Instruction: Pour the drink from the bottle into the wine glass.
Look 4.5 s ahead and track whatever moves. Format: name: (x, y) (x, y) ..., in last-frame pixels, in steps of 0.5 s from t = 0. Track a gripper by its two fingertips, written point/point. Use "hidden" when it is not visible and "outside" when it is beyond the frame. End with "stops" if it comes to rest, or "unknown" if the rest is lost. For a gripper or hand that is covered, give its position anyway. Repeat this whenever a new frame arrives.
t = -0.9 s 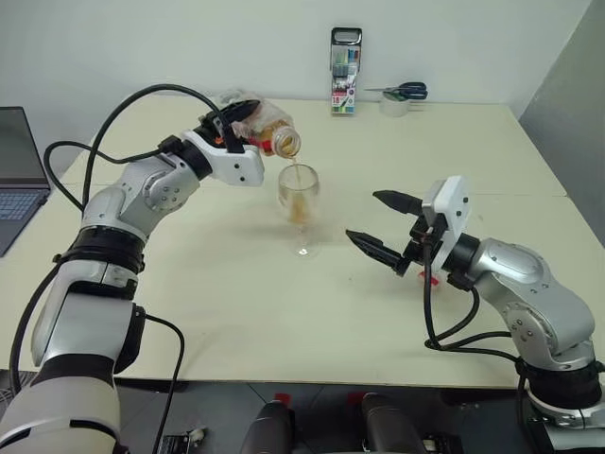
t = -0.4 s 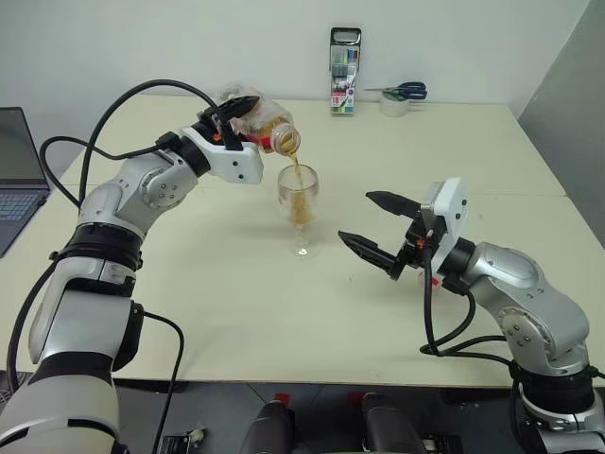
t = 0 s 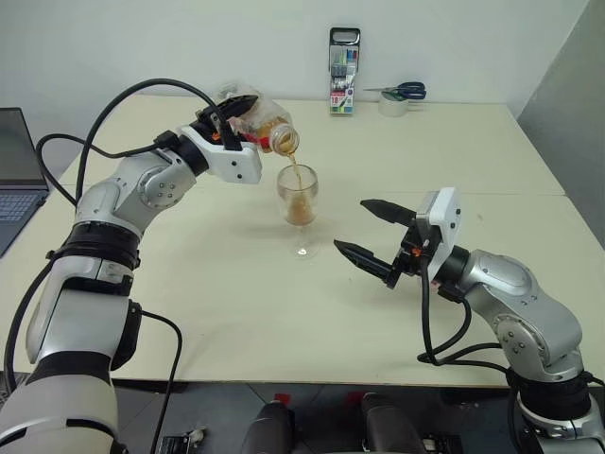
clear plastic bottle with red label: (255, 116) (255, 117) (251, 115) (252, 115) (253, 116) (254, 128) (241, 147) (215, 174) (189, 200) (180, 211)
left gripper: (258, 96)/(248, 133) (258, 97)/(248, 134) (254, 95)/(243, 131) (256, 95)/(244, 131) (257, 95)/(246, 132) (253, 108)/(251, 144) (231, 136)/(248, 164) (207, 171)/(232, 190) (184, 205)/(216, 216) (175, 220)/(211, 229)
right gripper: (359, 202)/(333, 240) (355, 204)/(329, 243) (356, 205)/(330, 244) (355, 208)/(329, 247) (355, 210)/(329, 248) (358, 204)/(331, 243) (357, 205)/(330, 245) (346, 215)/(324, 258) (335, 225)/(317, 272) (336, 233)/(319, 279)

